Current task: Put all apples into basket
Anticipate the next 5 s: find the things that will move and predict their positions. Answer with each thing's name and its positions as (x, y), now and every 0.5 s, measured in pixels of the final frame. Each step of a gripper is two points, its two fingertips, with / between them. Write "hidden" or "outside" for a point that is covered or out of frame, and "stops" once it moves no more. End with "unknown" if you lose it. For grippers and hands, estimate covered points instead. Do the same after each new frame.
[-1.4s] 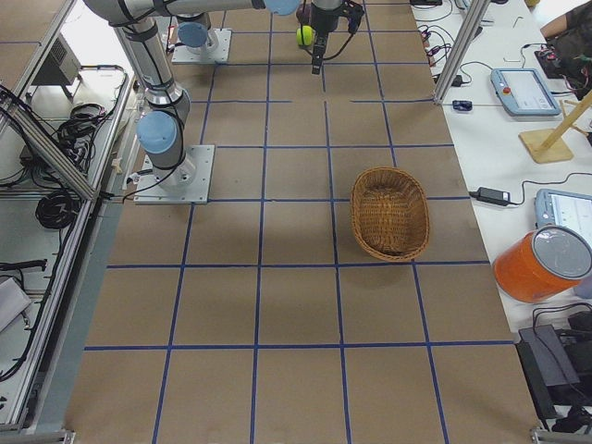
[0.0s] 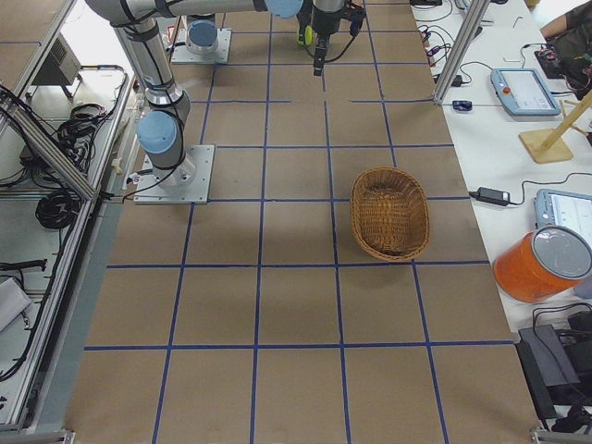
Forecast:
green apple: (305, 35) (311, 41) (316, 48) (318, 66) (320, 89) stops
robot's left gripper: (302, 31)/(301, 41) (306, 30)/(306, 39) (314, 46)/(318, 54) (315, 75)/(321, 84) (317, 76)/(323, 86) (320, 32)/(323, 44) (316, 6)/(314, 17) outside/(306, 7) (307, 8)/(300, 18) (306, 11)/(300, 19) (312, 10)/(309, 18)
robot's right gripper: (321, 56)/(317, 75) (322, 56)/(318, 75) (322, 56)/(318, 75) (322, 57)/(318, 76) (322, 59)/(318, 78) (324, 61)/(319, 80) (334, 57)/(332, 76) (328, 63)/(330, 80) (323, 77)/(325, 93) stops

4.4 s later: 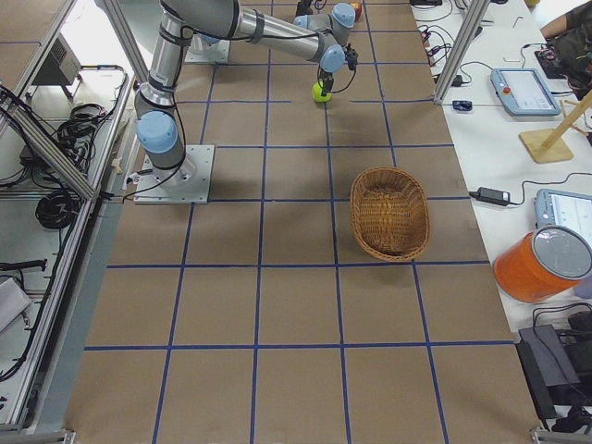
green apple: (321, 91) (321, 91) (325, 95) (340, 111) (354, 126) (368, 155) (380, 196) (379, 211) (379, 227) (379, 238) (380, 238)
dark purple apple: hidden hidden (317, 16) hidden hidden hidden (318, 96) stops
robot's left gripper: (306, 11)/(299, 20) (309, 10)/(305, 18) (317, 21)/(318, 29) (319, 41)/(323, 49) (320, 74)/(325, 82) (315, 91)/(320, 100) (330, 61)/(338, 70) (343, 15)/(347, 25) outside/(345, 3) outside/(349, 7) (352, 5)/(349, 15)
robot's right gripper: (321, 79)/(322, 95) (321, 80)/(323, 96) (323, 83)/(325, 98) (325, 79)/(326, 93) (350, 101)/(348, 117) (374, 145)/(376, 164) (386, 195)/(391, 214) (388, 214)/(393, 233) (387, 202)/(394, 225) (374, 146)/(385, 166) (347, 91)/(356, 109)

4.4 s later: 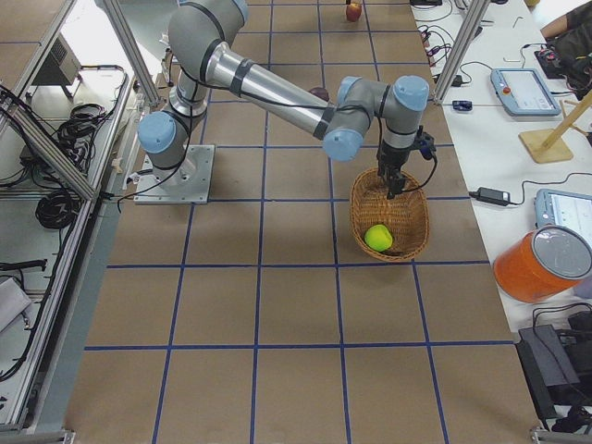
dark purple apple: (318, 96) (318, 96) (318, 96) (318, 96) (319, 97) (331, 106) (342, 115) (354, 124) (369, 158) (384, 193) (388, 205)
red-yellow apple: (353, 12) (353, 12) (353, 12) (351, 9) (348, 3) hidden hidden hidden hidden (318, 96) (318, 96)
robot's left gripper: outside/(348, 5) (353, 2)/(349, 12) (352, 7)/(348, 16) outside/(346, 7) (342, 2)/(345, 9) (335, 25)/(340, 33) (329, 45)/(335, 54) (322, 75)/(326, 84) (317, 88)/(321, 98) (319, 71)/(324, 83) (312, 26)/(316, 37)
robot's right gripper: (379, 167)/(389, 188) (357, 102)/(366, 120) (328, 80)/(337, 97) (317, 83)/(325, 99) (313, 89)/(320, 105) (312, 92)/(318, 105) (325, 91)/(328, 104) (351, 117)/(351, 133) (371, 166)/(374, 184) (383, 193)/(386, 211) (383, 187)/(388, 210)

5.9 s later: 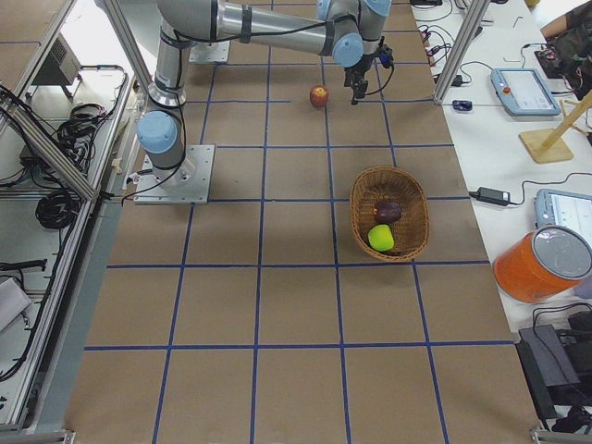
red-yellow apple: (318, 96) (318, 96) (319, 96) (319, 96) (321, 96) (338, 102) (361, 133) (377, 157) (388, 173) (398, 190) (403, 199)
robot's right gripper: (349, 89)/(355, 106) (325, 77)/(327, 94) (318, 82)/(319, 98) (317, 87)/(317, 102) (320, 89)/(321, 103) (337, 92)/(336, 107) (365, 128)/(366, 145) (377, 161)/(381, 178) (378, 175)/(381, 193) (373, 172)/(377, 193) (357, 135)/(358, 157)

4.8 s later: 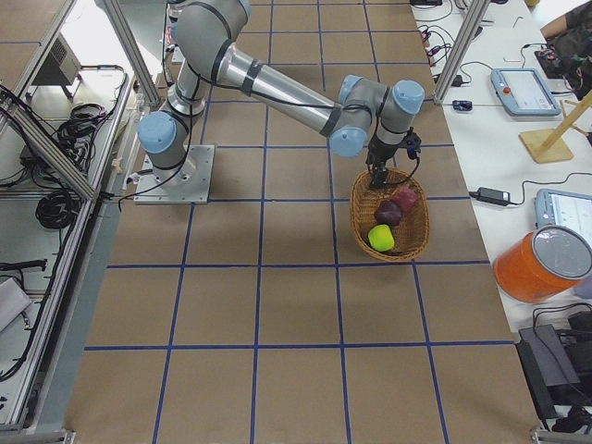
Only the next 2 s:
robot's right gripper: (366, 158)/(369, 180) (344, 104)/(342, 126) (320, 67)/(316, 86) (312, 56)/(308, 75) (309, 54)/(304, 72)

